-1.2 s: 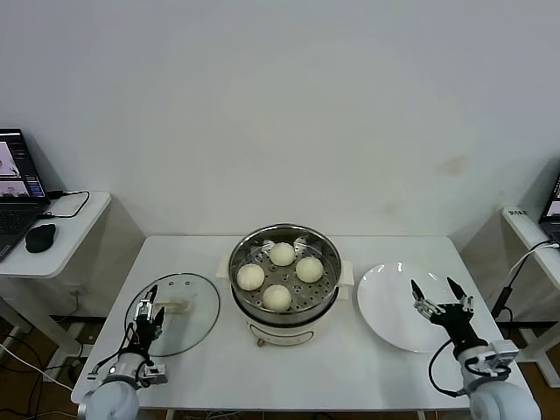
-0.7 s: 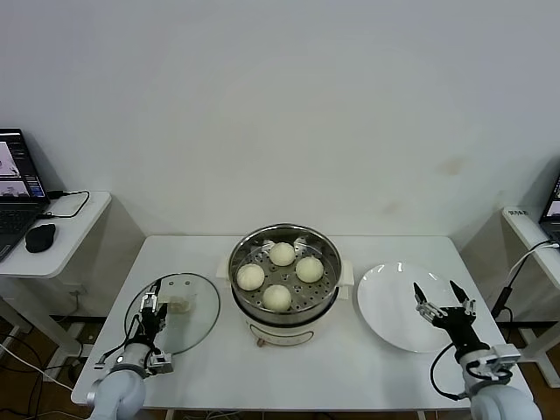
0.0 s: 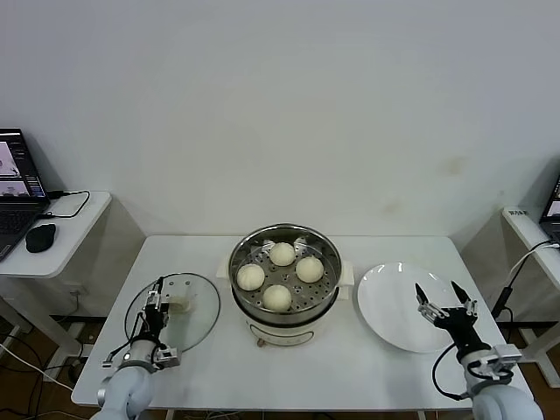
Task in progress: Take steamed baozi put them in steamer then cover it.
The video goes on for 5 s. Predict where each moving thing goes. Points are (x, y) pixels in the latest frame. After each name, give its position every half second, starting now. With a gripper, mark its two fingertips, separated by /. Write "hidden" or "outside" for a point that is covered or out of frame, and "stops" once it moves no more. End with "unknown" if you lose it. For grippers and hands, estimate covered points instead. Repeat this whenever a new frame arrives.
glass lid with cream handle: (172, 314) (171, 315) (163, 310) (144, 289) (164, 275) (196, 264) (245, 258) (282, 257) (288, 262) (285, 266) (284, 267)
robot's left gripper: (163, 277)/(170, 296) (168, 287)/(170, 294) (162, 287)/(163, 288) (143, 262)/(144, 264) (139, 238)/(140, 240) (185, 233)/(186, 235) (237, 225)/(238, 227) (282, 228)/(282, 230) (292, 233)/(292, 235) (287, 235)/(287, 237) (284, 237)/(284, 239)

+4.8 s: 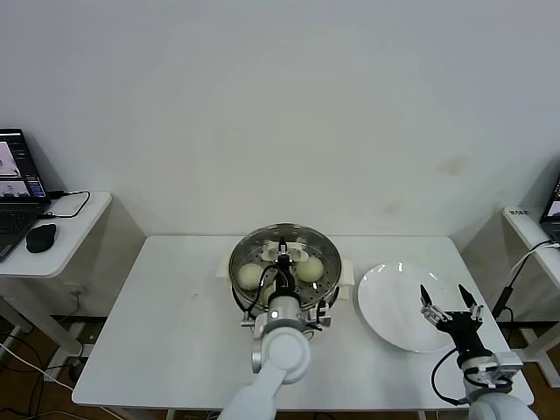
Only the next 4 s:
robot's left gripper: (286, 237)/(286, 239) (284, 238)/(284, 240) (287, 242)/(287, 247) (289, 233)/(290, 253) (286, 231)/(290, 258) (230, 227)/(251, 255) (170, 266)/(207, 284) (146, 315)/(187, 324) (144, 322)/(187, 329)
robot's right gripper: (464, 287)/(428, 286) (465, 287)/(428, 286) (464, 288)/(428, 286) (464, 289)/(428, 287) (462, 290)/(426, 289) (449, 296)/(414, 295) (430, 309)/(395, 310) (426, 318)/(392, 318) (431, 317)/(395, 318)

